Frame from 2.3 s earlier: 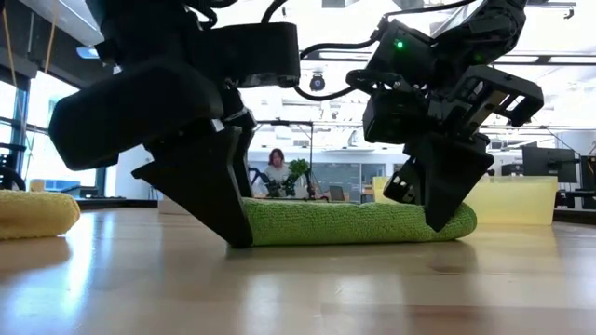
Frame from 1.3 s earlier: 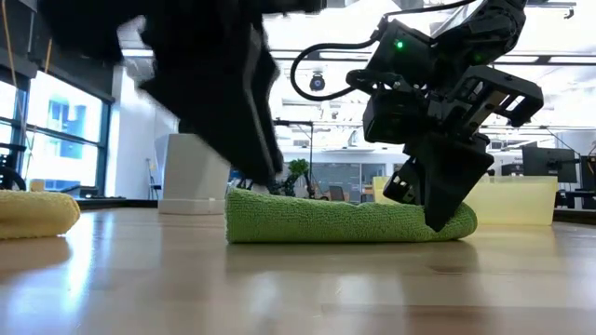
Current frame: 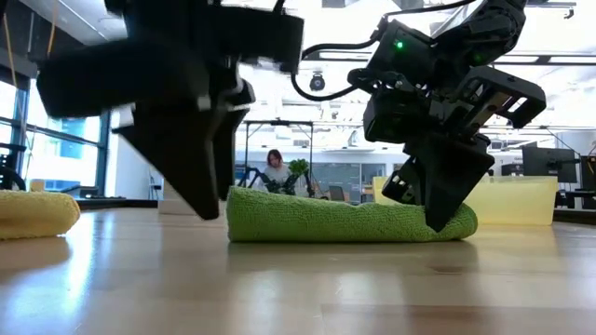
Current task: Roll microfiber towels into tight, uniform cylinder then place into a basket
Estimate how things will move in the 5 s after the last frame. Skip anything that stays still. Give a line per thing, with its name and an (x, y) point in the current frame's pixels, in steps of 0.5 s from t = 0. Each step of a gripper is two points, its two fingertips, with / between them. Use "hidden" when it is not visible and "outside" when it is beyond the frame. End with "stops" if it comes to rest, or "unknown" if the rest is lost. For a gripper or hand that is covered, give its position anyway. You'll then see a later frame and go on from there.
robot's left gripper: (230, 183)/(216, 198) (276, 155)/(270, 164) (272, 202)/(265, 221) (269, 153)/(262, 168) (261, 186)/(253, 205) (270, 158)/(264, 174) (274, 176)/(267, 194) (271, 207)/(268, 224) (258, 235)/(258, 236) (263, 241)/(263, 241) (265, 240)/(265, 240)
robot's right gripper: (431, 229)/(431, 229) (431, 229)/(431, 229) (431, 229)/(431, 229) (431, 229)/(431, 229) (432, 229)/(432, 229) (433, 230)/(433, 230) (433, 230)/(433, 230) (433, 230)/(433, 230) (436, 223)/(430, 226) (476, 138)/(451, 136) (485, 228)/(449, 212)

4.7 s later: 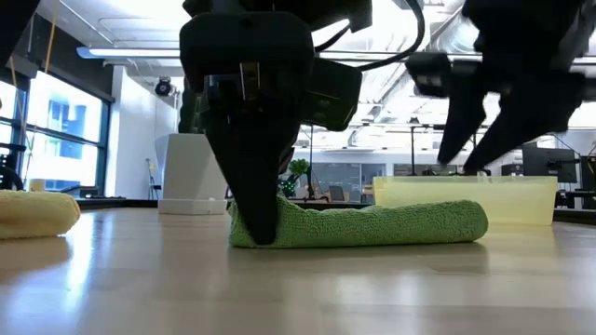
green microfiber towel: (355, 224) (355, 225) (346, 222) (330, 205) (313, 206) (305, 208) (300, 213) (300, 218) (301, 220) (305, 222) (319, 223)
robot's left gripper: (265, 239)/(265, 239) (265, 240)/(265, 239) (255, 232)/(255, 231) (228, 172)/(228, 172) (228, 166)/(225, 168) (214, 141)/(203, 138) (220, 111)/(200, 104) (239, 157)/(222, 166) (227, 192)/(210, 209) (213, 228)/(205, 237) (216, 245)/(216, 245)
robot's right gripper: (461, 167)/(442, 160) (485, 242)/(446, 225) (462, 238)/(461, 237) (457, 215)/(457, 215) (421, 230)/(421, 230) (415, 247)/(415, 247) (415, 248)/(415, 248) (415, 247)/(415, 247) (416, 247)/(416, 247) (418, 245)/(417, 247) (435, 169)/(417, 179)

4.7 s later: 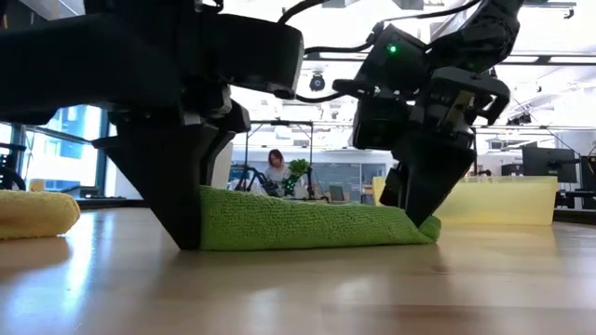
green microfiber towel: (306, 222) (328, 223) (329, 223) (330, 223) (328, 224) (326, 224) (328, 221) (354, 214) (354, 215) (350, 214) (346, 213)
robot's left gripper: (206, 240)/(205, 241) (207, 252)/(207, 252) (241, 261)/(241, 261) (283, 268)/(283, 268) (284, 266)/(285, 266) (285, 266)/(286, 266) (273, 238)/(273, 237) (242, 218)/(241, 218) (218, 191)/(215, 202) (224, 149)/(215, 158) (228, 163)/(225, 164)
robot's right gripper: (420, 237)/(415, 243) (460, 143)/(435, 145) (471, 177)/(458, 174) (483, 187)/(453, 177) (466, 224)/(432, 208) (450, 248)/(422, 233) (439, 254)/(438, 253) (447, 215)/(447, 215) (449, 240)/(449, 240) (436, 245)/(436, 245) (429, 245)/(429, 245)

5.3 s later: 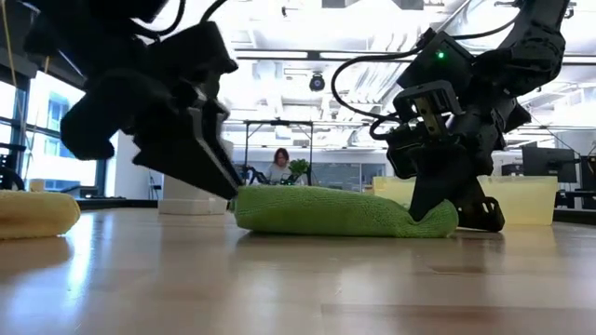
robot's left gripper: (247, 174)/(241, 178) (257, 166)/(247, 173) (270, 168)/(256, 178) (284, 182)/(274, 196) (294, 166)/(284, 183) (286, 168)/(278, 186) (283, 193)/(274, 208) (273, 217)/(273, 218) (265, 223)/(265, 222) (272, 218)/(273, 217) (281, 213)/(282, 212)
robot's right gripper: (429, 245)/(429, 245) (429, 244)/(429, 244) (430, 244)/(430, 244) (430, 244)/(430, 244) (431, 244)/(431, 244) (432, 244)/(432, 244) (432, 244)/(432, 244) (427, 238)/(428, 240) (442, 129)/(419, 141) (430, 179)/(410, 170) (442, 240)/(407, 220)

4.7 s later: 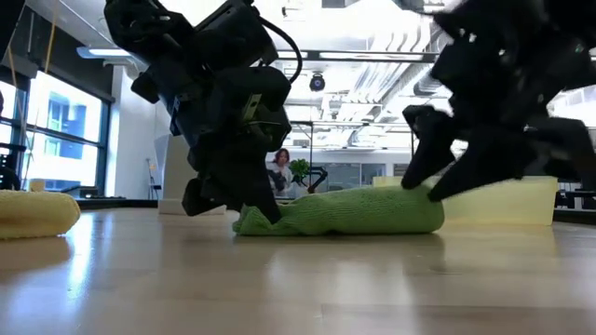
green microfiber towel: (343, 213) (340, 217) (346, 217) (362, 216) (376, 215) (386, 214) (388, 217) (390, 218) (376, 215) (365, 215) (359, 219)
robot's left gripper: (275, 217)/(276, 215) (283, 212)/(284, 210) (286, 203)/(287, 201) (292, 199)/(295, 194) (309, 147)/(308, 146) (311, 128)/(304, 128) (310, 181)/(305, 188) (306, 194)/(303, 198) (289, 232)/(291, 226) (254, 235)/(255, 234) (255, 234)/(256, 234)
robot's right gripper: (428, 196)/(405, 185) (442, 245)/(415, 231) (437, 245)/(436, 245) (456, 234)/(456, 234) (479, 235)/(479, 236) (483, 238)/(483, 238) (483, 238)/(483, 238) (480, 237)/(480, 238) (476, 225)/(474, 230) (471, 163)/(439, 165) (472, 187)/(440, 177)

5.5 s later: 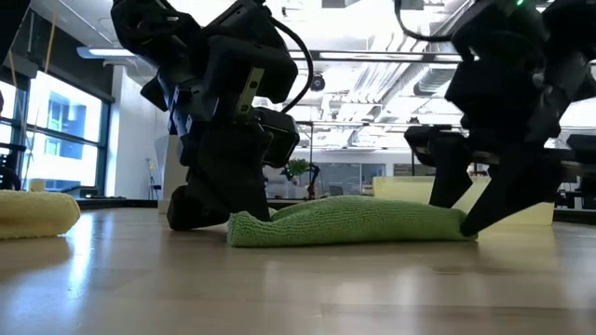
green microfiber towel: (353, 222) (358, 218) (362, 213) (366, 211) (371, 217) (381, 221) (378, 217) (379, 221) (374, 221) (388, 219) (402, 216)
robot's left gripper: (257, 234)/(258, 233) (261, 223)/(265, 217) (270, 152)/(273, 133) (298, 131)/(294, 114) (293, 195)/(289, 192) (284, 235)/(287, 235) (283, 239)/(291, 233) (291, 237)/(302, 226) (291, 238)/(304, 222) (285, 218)/(294, 196) (307, 139)/(295, 118)
robot's right gripper: (461, 231)/(431, 220) (449, 256)/(435, 251) (491, 242)/(490, 242) (479, 227)/(479, 228) (478, 230)/(477, 231) (487, 216)/(472, 230) (499, 139)/(456, 142) (473, 217)/(442, 206) (482, 264)/(450, 251) (467, 257)/(465, 257) (506, 240)/(506, 240)

